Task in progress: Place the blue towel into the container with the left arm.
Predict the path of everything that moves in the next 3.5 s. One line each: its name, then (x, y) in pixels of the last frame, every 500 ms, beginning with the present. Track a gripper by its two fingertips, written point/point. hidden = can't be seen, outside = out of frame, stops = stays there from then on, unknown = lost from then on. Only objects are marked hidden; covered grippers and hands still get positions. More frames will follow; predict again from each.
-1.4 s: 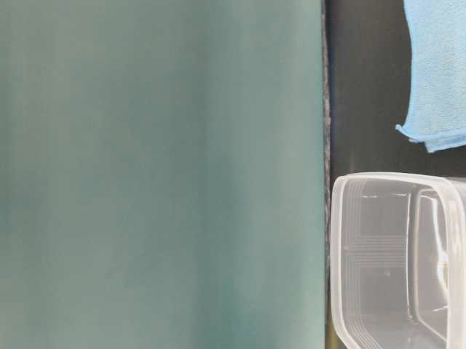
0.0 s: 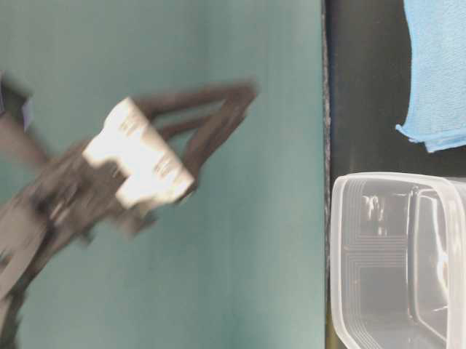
blue towel: (440, 71) (442, 70) (445, 69) (351, 81) (255, 153) (274, 248) (318, 255) (398, 263)
black robot gripper: (256, 89)/(245, 111) outside outside outside (236, 147)/(234, 145) (257, 256)/(255, 253) (285, 266)/(278, 260) (306, 281)/(282, 262)

